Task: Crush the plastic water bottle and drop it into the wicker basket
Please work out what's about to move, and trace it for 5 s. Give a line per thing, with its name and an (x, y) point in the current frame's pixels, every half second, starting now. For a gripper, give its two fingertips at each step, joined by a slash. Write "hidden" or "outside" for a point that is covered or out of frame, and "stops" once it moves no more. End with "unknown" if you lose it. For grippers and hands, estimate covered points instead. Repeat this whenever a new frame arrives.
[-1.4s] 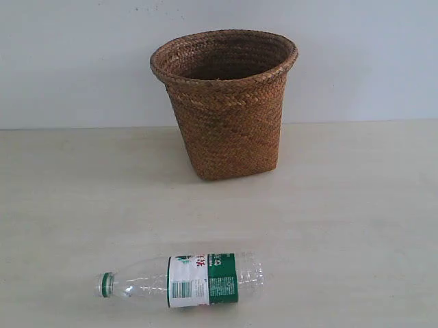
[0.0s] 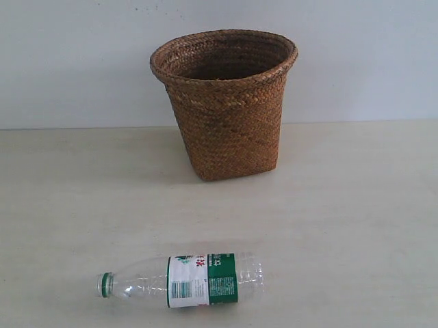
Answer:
clear plastic water bottle: (183, 281) (183, 281) (183, 281) (184, 282) (185, 284) (185, 287) (190, 266) (200, 269) (202, 269) (202, 271) (204, 274)
robot's left gripper: outside (69, 192)/(69, 195) (87, 234)/(86, 239) (105, 236)/(90, 285) (122, 265)/(107, 313) (116, 281)/(109, 304) (115, 279)/(112, 301) (125, 278)/(123, 300) (128, 276)/(126, 299) stops
robot's right gripper: outside (336, 156)/(337, 155) (260, 210)/(260, 210) (244, 227)/(244, 227) (241, 227)/(241, 227) (224, 237)/(224, 237) (176, 235)/(176, 235) (177, 241)/(177, 241) (178, 248)/(178, 248) (182, 265)/(182, 265) (190, 274)/(190, 274)

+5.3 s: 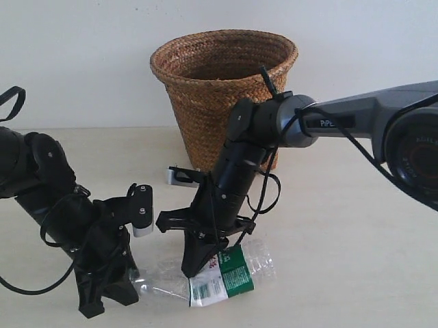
clear plastic water bottle: (205, 275) (205, 272) (205, 269) (201, 259) (201, 262) (202, 266) (202, 262) (203, 258) (211, 242) (238, 119) hidden
robot's left gripper: (132, 278)/(130, 300) (135, 274)/(134, 296) (131, 275)/(130, 297) (131, 269)/(130, 290) (131, 275)/(129, 297) (131, 275)/(129, 297) (131, 277)/(130, 299) (131, 279)/(130, 300) (139, 258)/(135, 281) (167, 177)/(165, 197) (169, 31)/(194, 55)
robot's right gripper: (198, 278)/(198, 278) (219, 248)/(219, 248) (218, 266)/(219, 266) (219, 274)/(219, 274) (206, 236)/(206, 235) (216, 257)/(217, 257) (216, 263)/(216, 262) (214, 221)/(215, 221) (301, 169)/(301, 169) (411, 180)/(411, 180) (374, 169)/(374, 169)

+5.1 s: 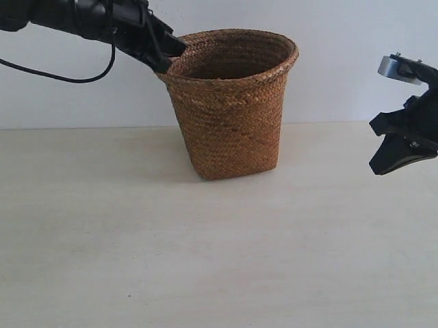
robot's left gripper: (173, 38)/(185, 52) (113, 103)/(115, 105) (25, 122)/(27, 124) outside outside outside outside outside outside outside outside
robot's right gripper: (374, 168)/(374, 168) (432, 155)/(432, 155) outside outside outside stops

